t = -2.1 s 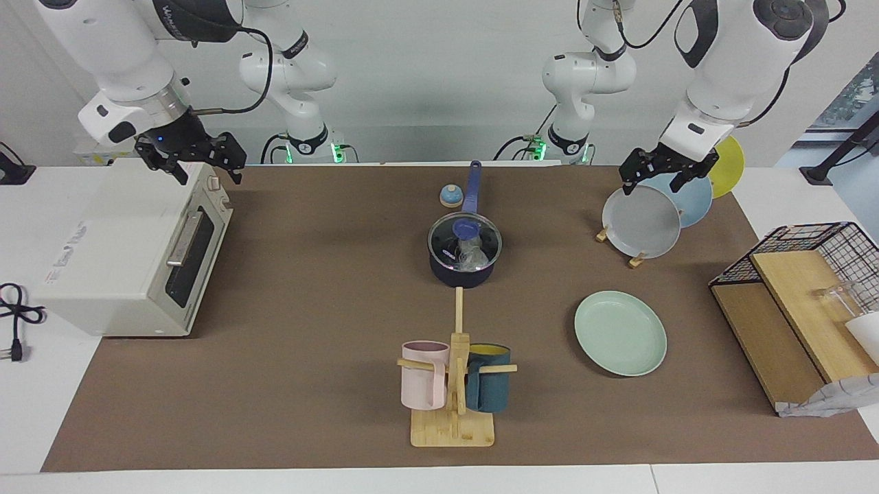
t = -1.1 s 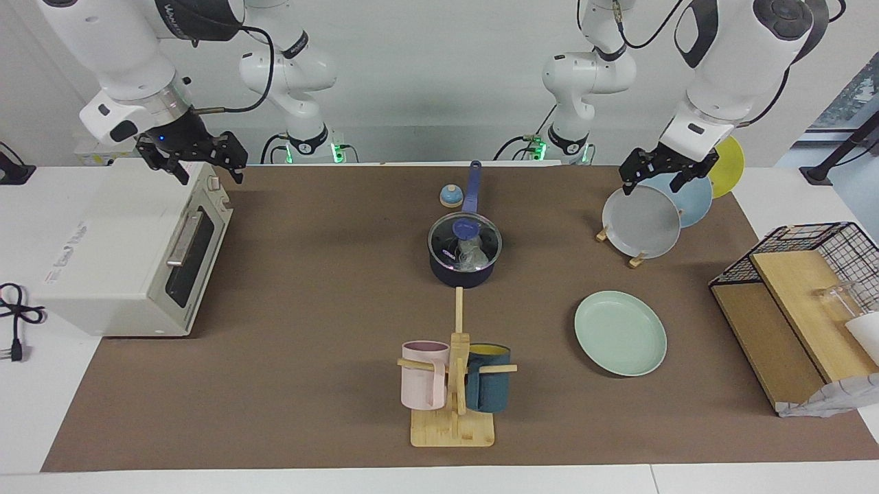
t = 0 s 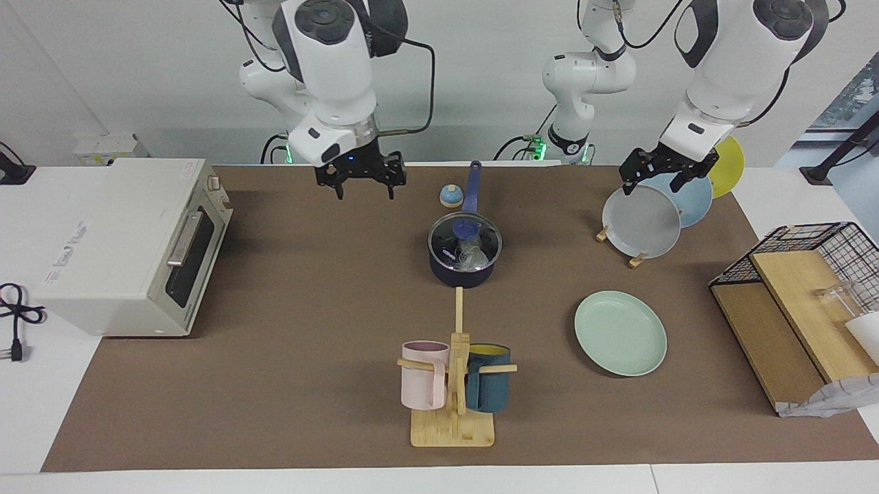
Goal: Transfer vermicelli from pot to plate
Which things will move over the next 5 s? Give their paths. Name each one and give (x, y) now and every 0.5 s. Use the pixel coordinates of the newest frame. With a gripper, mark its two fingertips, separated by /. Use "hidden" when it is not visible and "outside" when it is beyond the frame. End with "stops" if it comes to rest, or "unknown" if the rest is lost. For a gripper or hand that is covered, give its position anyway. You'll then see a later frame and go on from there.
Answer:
glass lid with blue knob: (464, 242) (464, 242) (464, 242) (464, 242) (464, 242) (464, 242) (464, 242) (463, 239) (425, 253) (351, 280) (308, 294)
robot's left gripper: (630, 191)/(674, 189) (628, 190)/(672, 187) (628, 190)/(672, 187) (629, 191)/(673, 189) (630, 193)/(674, 191) (630, 194)/(674, 191) (629, 194)/(673, 191) (629, 194)/(673, 192) (612, 193)/(657, 192) (486, 208)/(527, 209) (436, 234)/(472, 235)
robot's right gripper: (372, 205)/(417, 205) (435, 214)/(476, 216) (456, 229)/(496, 230) (452, 232)/(490, 234) (451, 231)/(484, 232) (451, 231)/(483, 231) (452, 233)/(478, 233) (452, 233)/(478, 232) (414, 242)/(442, 239) (333, 271)/(362, 264) (286, 292)/(314, 282)

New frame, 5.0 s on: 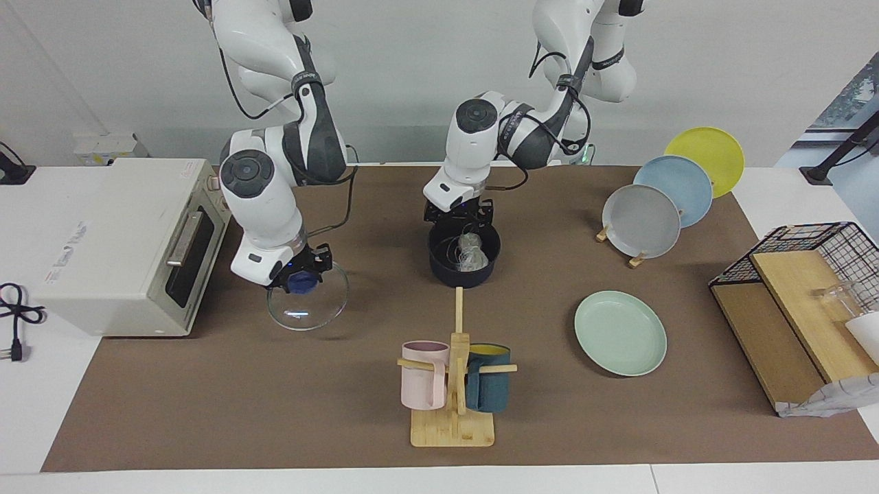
glass lid with blue knob: (306, 295) (287, 305) (292, 303) stops
white vermicelli bundle: (471, 252) (471, 252) (471, 252) (470, 254) (471, 256) (483, 250) (552, 256) (615, 272) (622, 298) (620, 321) (619, 324)
robot's left gripper: (436, 235)/(473, 236) (438, 245)/(474, 247) (440, 250)/(476, 252) (444, 253)/(472, 255) (459, 258)/(462, 258) (480, 235)/(483, 235) (556, 233)/(558, 233) (628, 267)/(631, 266) (625, 303)/(627, 303) (622, 321)/(624, 321) (613, 316)/(635, 317)
robot's right gripper: (285, 292)/(313, 283) (271, 300)/(299, 290) (277, 300)/(304, 290) (278, 301)/(305, 291) (269, 300)/(308, 286) (248, 258)/(293, 247) (225, 204)/(275, 198) (225, 188)/(275, 184) stops

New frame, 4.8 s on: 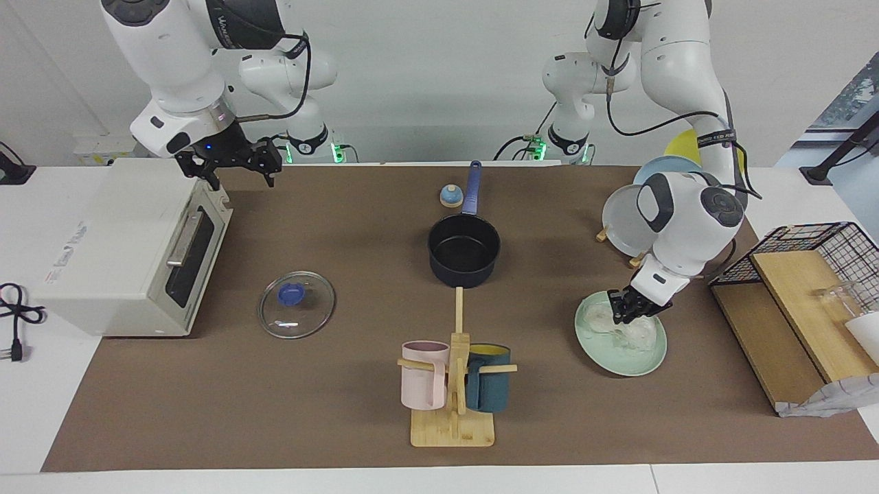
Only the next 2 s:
robot's left gripper: (619, 323)/(625, 323) (619, 286)/(657, 287) (642, 201)/(686, 201) (635, 188)/(678, 186) (640, 182)/(684, 181)

